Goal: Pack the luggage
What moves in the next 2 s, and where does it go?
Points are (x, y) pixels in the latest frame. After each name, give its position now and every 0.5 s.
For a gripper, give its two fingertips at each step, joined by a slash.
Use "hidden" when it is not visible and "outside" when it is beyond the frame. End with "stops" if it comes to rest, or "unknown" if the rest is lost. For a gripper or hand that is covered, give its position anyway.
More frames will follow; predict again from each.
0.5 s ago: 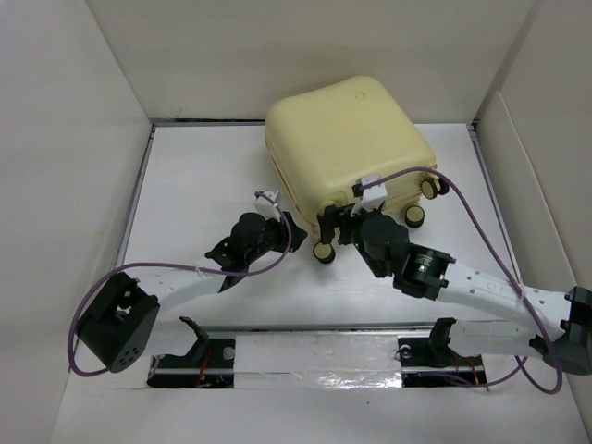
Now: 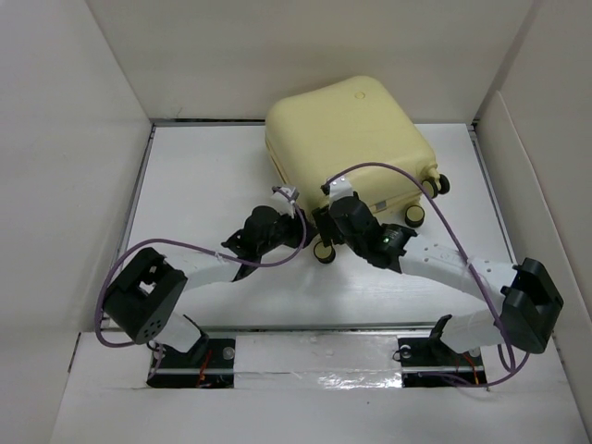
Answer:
pale yellow wheeled suitcase: (349, 154) (349, 153) (342, 157) (332, 164) (323, 171)
robot's left gripper: (308, 226)/(317, 229) (313, 227)/(317, 228) (293, 216)/(297, 216) (266, 219)/(282, 215) (228, 206)/(254, 200)
robot's right gripper: (323, 225)/(344, 215) (325, 222)/(340, 215) (323, 227)/(338, 219) (316, 236)/(331, 227) (290, 251)/(306, 241)

